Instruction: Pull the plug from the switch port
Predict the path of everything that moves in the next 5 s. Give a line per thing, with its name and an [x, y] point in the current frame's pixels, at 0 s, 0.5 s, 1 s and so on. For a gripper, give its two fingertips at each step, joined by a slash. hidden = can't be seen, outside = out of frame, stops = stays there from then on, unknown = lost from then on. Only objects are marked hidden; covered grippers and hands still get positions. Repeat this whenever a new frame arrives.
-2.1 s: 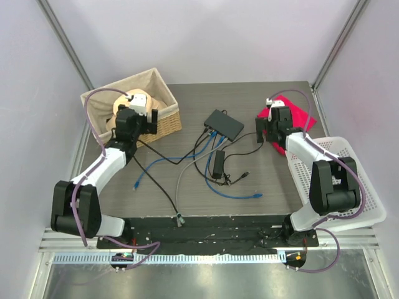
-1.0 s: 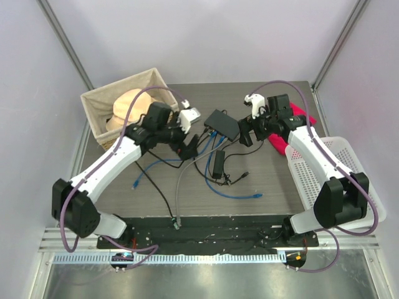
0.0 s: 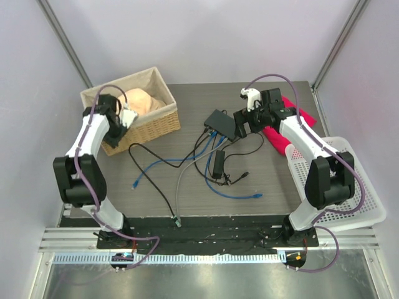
black network switch: [224, 125] [224, 125] [224, 125] [224, 127] [222, 136] [220, 138] [219, 139] [219, 139] [218, 139] [214, 138] [209, 141]
lined wicker basket: [131, 110] [125, 103] stops
peach cloth hat: [135, 107] [131, 100] stops
short black network cable: [195, 163] [195, 163] [195, 163] [192, 164] [183, 170] [179, 173] [178, 174] [178, 174] [180, 172] [181, 165] [174, 166]
long black network cable: [153, 163] [153, 163] [153, 163] [153, 163] [144, 160] [138, 157] [136, 156] [136, 156] [134, 154] [128, 148] [126, 150]
blue network cable: [174, 160] [174, 160] [174, 160] [172, 159] [162, 158] [157, 157] [156, 156] [156, 156] [155, 154] [152, 148] [148, 150]
blue network cable: [210, 184] [210, 184] [210, 184] [206, 185] [193, 189] [188, 192] [186, 193] [186, 193] [186, 191] [183, 186] [177, 188]
grey network cable: [183, 173] [183, 173] [182, 172] [178, 171] [170, 170] [166, 172] [165, 172] [165, 172] [161, 167] [147, 153] [144, 158]
robot's left gripper: [114, 146]/[114, 147] [128, 124]/[134, 127] [172, 155]/[178, 161] [177, 159]/[184, 164] [186, 148]/[193, 155] [179, 161]/[186, 169] [168, 169]/[174, 178] [168, 173]/[172, 179] [168, 173]/[170, 175] [177, 150]/[179, 153] [170, 140]/[178, 151]
robot's right gripper: [236, 133]/[252, 125] [235, 129]/[251, 120] [231, 118]/[245, 112] [224, 132]/[238, 127] [220, 141]/[235, 144] [228, 122]/[245, 123] [230, 113]/[246, 116] [233, 127]/[243, 126] [231, 140]/[234, 139] [227, 150]/[230, 148] [221, 149]/[224, 147]

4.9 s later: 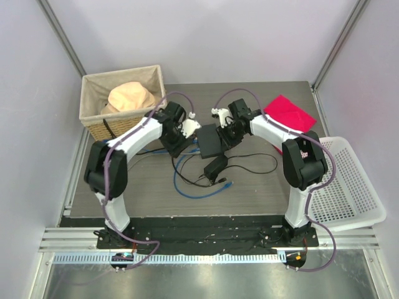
black network switch: [209, 141] [208, 141] [208, 141] [201, 145] [199, 146] [199, 146] [202, 150] [205, 155] stops
black power adapter with cord: [217, 168] [217, 168] [217, 168] [209, 172] [207, 173] [207, 173] [207, 175] [209, 177] stops
short black network cable: [174, 166] [173, 167] [173, 167] [164, 172] [162, 173] [162, 173] [162, 174] [163, 177] stops
long black network cable: [127, 150] [125, 151] [125, 151] [120, 154] [118, 155] [118, 155] [120, 156] stops
blue network cable: [148, 150] [147, 151] [147, 151] [141, 155] [139, 156] [139, 156] [142, 158] [145, 161] stops
blue network cable: [177, 187] [175, 190] [175, 190] [166, 194] [164, 195] [164, 195] [163, 199] [162, 204] stops
grey network cable: [144, 157] [143, 159] [143, 159] [137, 164] [135, 165] [135, 165] [136, 167] [138, 169] stops
robot's left gripper: [171, 148]/[177, 157] [164, 148]/[173, 159] [153, 160]/[161, 172] [155, 149]/[165, 160] [181, 122]/[191, 129] [191, 130]/[201, 134] [197, 136]/[203, 140] [202, 142]/[208, 145] [191, 126]/[199, 132] [189, 138]/[198, 142] [195, 139]/[202, 142]
robot's right gripper: [222, 150]/[225, 148] [220, 151]/[223, 149] [227, 139]/[230, 137] [216, 158]/[219, 155] [225, 117]/[234, 112] [221, 125]/[229, 121] [222, 127]/[230, 123] [223, 132]/[231, 127] [223, 130]/[231, 125] [225, 142]/[229, 133] [228, 142]/[232, 133]

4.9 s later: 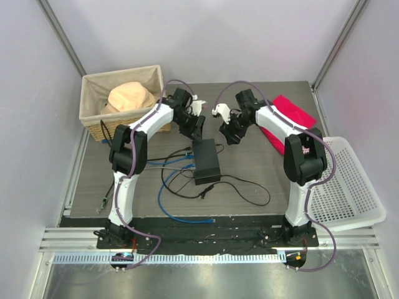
robot's right gripper: [228, 143]/[232, 134] [228, 143]/[232, 134] [222, 140]/[225, 132] [218, 147]/[219, 139] [218, 148]/[219, 141] [218, 149]/[217, 143] [217, 149]/[216, 147] [216, 148]/[216, 147] [215, 146]/[215, 146] [215, 145]/[215, 144] [216, 143]/[216, 142]

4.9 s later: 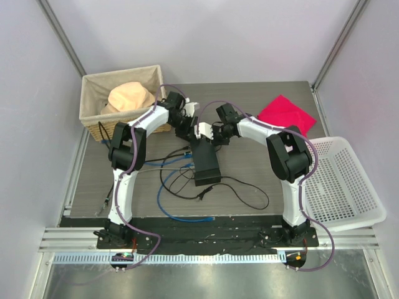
black network switch: [204, 154] [207, 153] [208, 153] [212, 152] [212, 151] [215, 148] stops
short black network cable: [161, 178] [163, 176] [164, 175] [166, 175] [166, 175] [169, 174] stops
blue network cable: [145, 162] [147, 160] [149, 158] [152, 160] [153, 163] stops
grey network cable: [138, 171] [140, 170] [142, 170] [146, 172] [149, 174] [153, 175] stops
robot's left gripper: [191, 142]/[199, 143] [193, 140]/[201, 142] [194, 139]/[201, 141] [196, 139]/[204, 141] [196, 138]/[203, 140] [187, 131]/[195, 133] [184, 144]/[192, 145] [187, 142]/[195, 143] [194, 141]/[200, 141] stops
robot's right gripper: [216, 143]/[216, 142] [218, 141]/[218, 141] [220, 141]/[220, 140] [229, 141]/[229, 140] [235, 136]/[235, 135] [238, 129]/[246, 124] [212, 128]/[216, 126] [210, 140]/[210, 140] stops

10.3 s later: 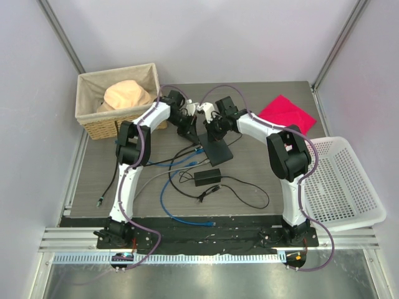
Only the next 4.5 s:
short black network cable: [170, 174] [167, 179] [166, 176] [158, 173] [163, 177] [163, 177] [163, 177] [163, 177] [159, 181] [135, 180]
grey network cable: [154, 176] [155, 178] [155, 178] [155, 178] [155, 178] [155, 178] [155, 178] [155, 178] [155, 177] [146, 166]
robot's left gripper: [198, 143]/[198, 143] [195, 148]/[195, 148] [191, 142]/[191, 142] [156, 136]/[157, 136] [136, 125]/[140, 130] [164, 173]/[166, 177] [166, 172]/[168, 174] [160, 179]/[167, 182] [159, 180]/[165, 182] [143, 174]/[144, 174]

